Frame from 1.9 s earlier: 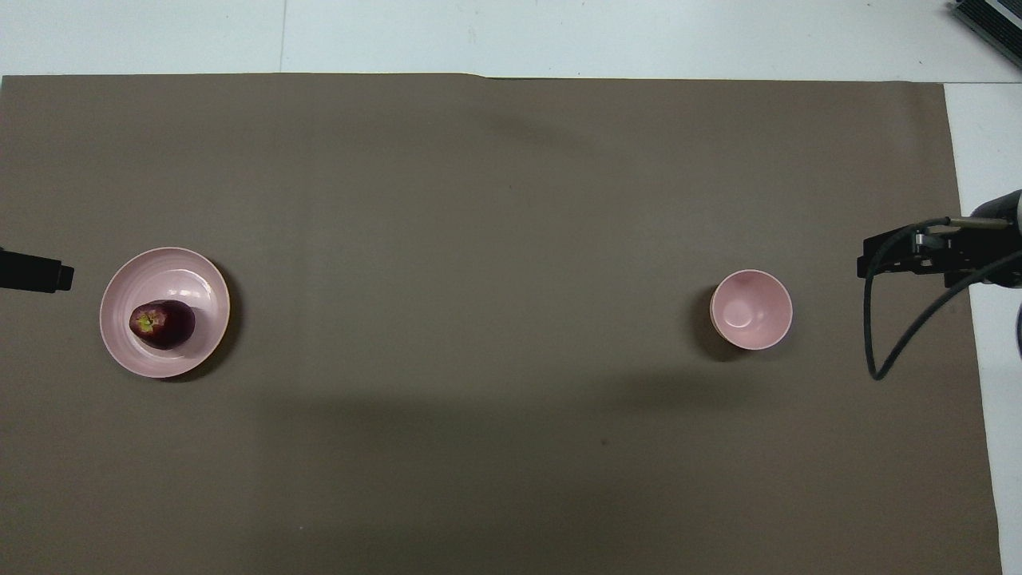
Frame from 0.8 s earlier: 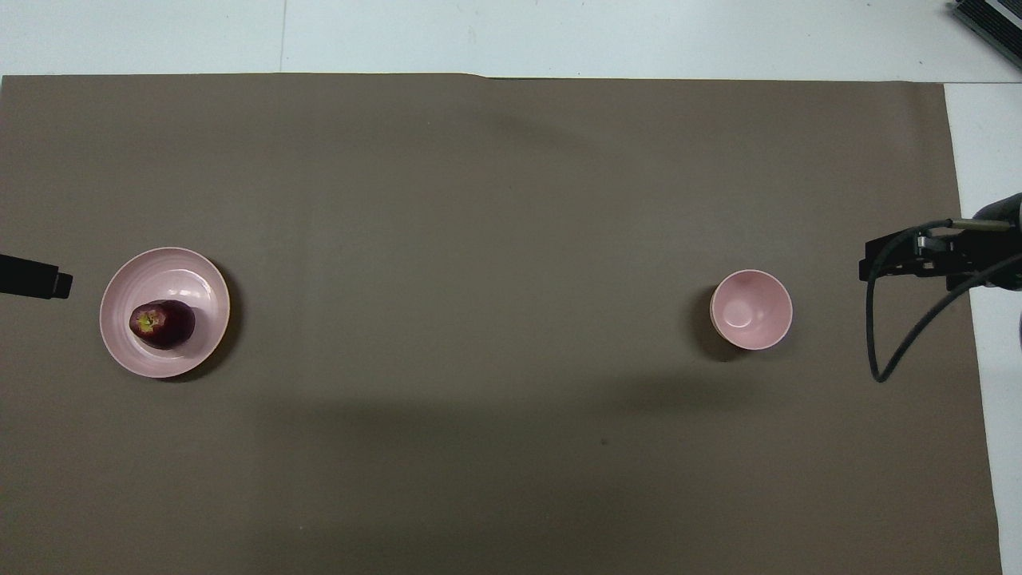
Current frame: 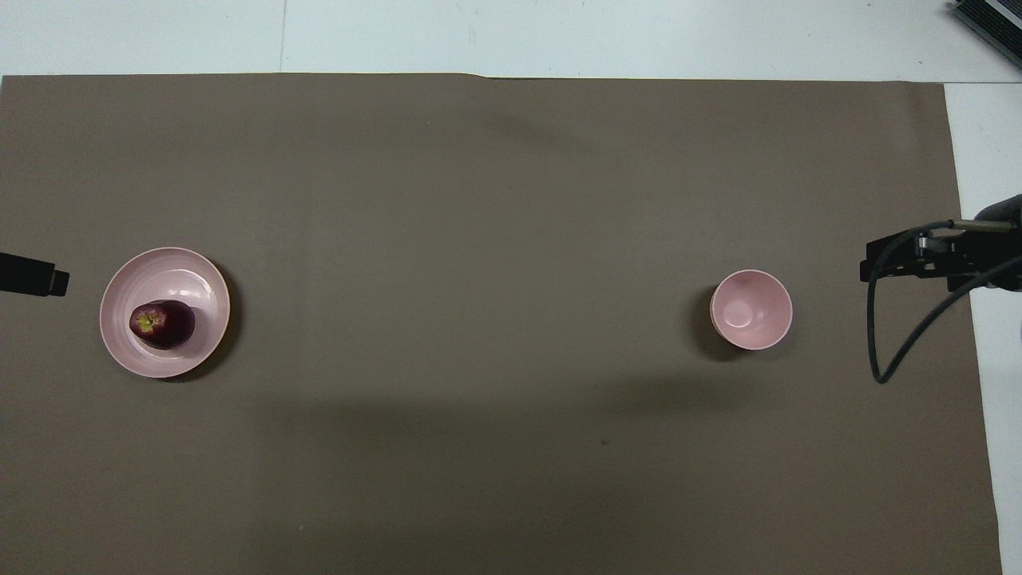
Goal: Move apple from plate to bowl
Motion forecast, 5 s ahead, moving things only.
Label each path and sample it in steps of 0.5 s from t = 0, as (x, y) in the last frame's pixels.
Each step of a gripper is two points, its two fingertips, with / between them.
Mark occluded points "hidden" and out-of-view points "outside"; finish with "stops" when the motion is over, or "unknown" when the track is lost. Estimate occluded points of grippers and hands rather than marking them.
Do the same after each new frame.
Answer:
robot's left gripper: (53, 282)/outside (43, 283)/outside (41, 283)/outside (43, 283)/outside (51, 283)/outside (51, 284)/outside (65, 281)/outside (100, 300)/(26, 295) (155, 319)/(90, 315) (179, 311)/(118, 308) (179, 313)/(136, 311)
robot's right gripper: (949, 280)/(866, 271) (948, 281)/(866, 272) (948, 281)/(866, 272) (948, 281)/(865, 272) (948, 282)/(865, 272) (951, 297)/(868, 287) (962, 298)/(879, 287) (962, 302)/(879, 291) (981, 304)/(898, 291) (972, 327)/(890, 314) (948, 339)/(867, 317)

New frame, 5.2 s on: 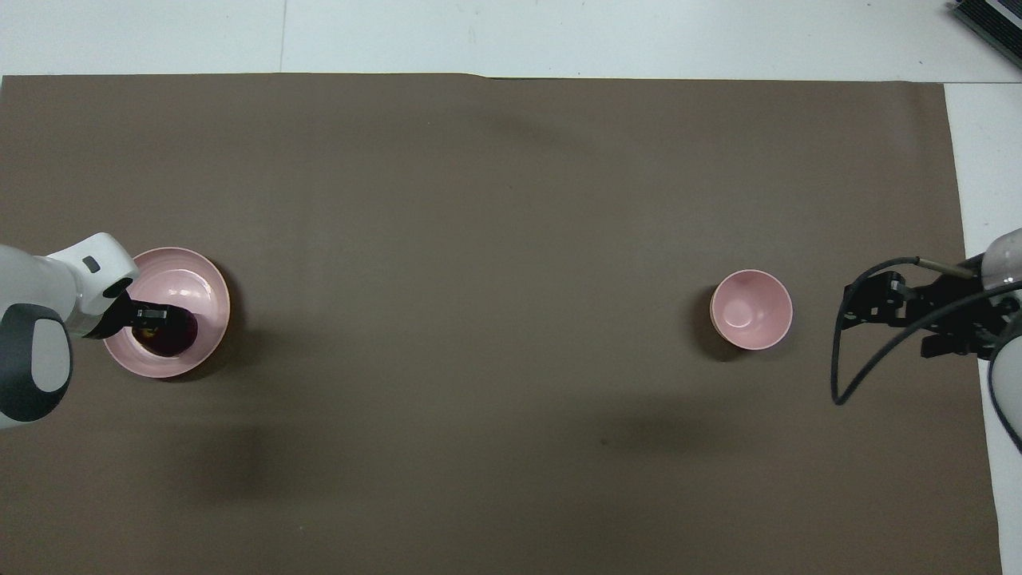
dark red apple: (164, 329) (163, 327) (276, 334) (372, 334) (426, 323) (501, 308) (524, 307) (529, 304) (530, 303) (620, 321) (751, 331)
robot's left gripper: (179, 320)/(139, 318) (177, 312)/(137, 312) (275, 317)/(234, 321) (401, 312)/(366, 324) (481, 295)/(449, 311) (507, 285)/(474, 301) (536, 285)/(501, 300) (537, 285)/(502, 300) (542, 275)/(488, 299) (482, 272)/(422, 289) (348, 260)/(282, 254)
robot's right gripper: (905, 350)/(828, 321) (781, 362)/(723, 312) (680, 338)/(643, 276) (615, 317)/(589, 250) (562, 322)/(545, 253) (548, 334)/(530, 265) (530, 335)/(515, 283) (529, 333)/(515, 285) (547, 332)/(531, 285) (664, 341)/(633, 304) (773, 321)/(728, 303)

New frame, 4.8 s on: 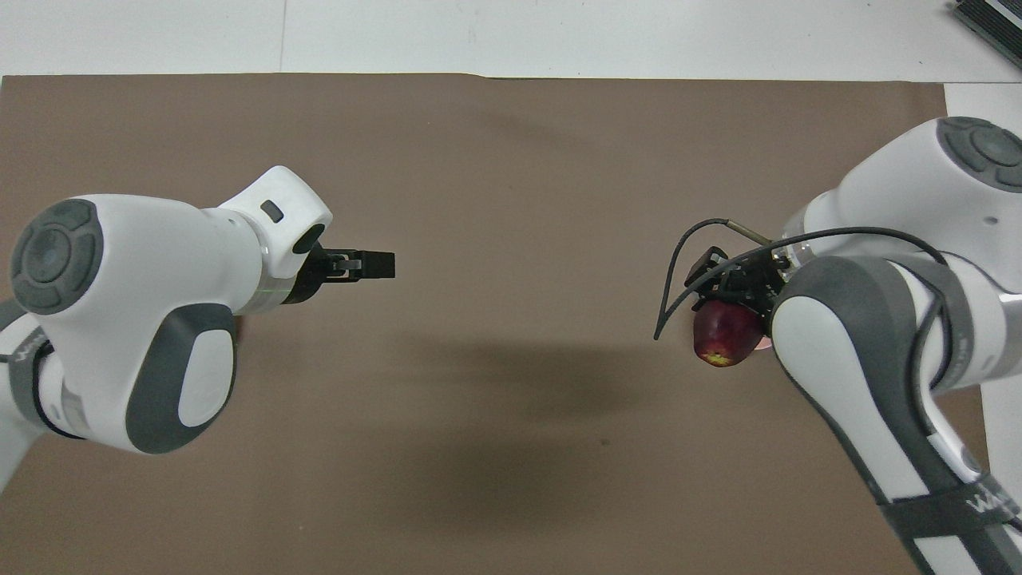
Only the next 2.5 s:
dark red apple: (727, 331) (799, 331) (794, 334) (758, 315) (754, 305) (754, 305)
robot's left gripper: (392, 265)/(328, 268) (262, 241)/(189, 225) (127, 236)/(35, 216) (69, 272)/outside (46, 270)/outside (49, 278)/outside
robot's right gripper: (737, 330)/(695, 305) (807, 317)/(762, 309) (788, 314)/(748, 309) (767, 305)/(730, 301) (815, 274)/(753, 268) (893, 270)/(818, 262)

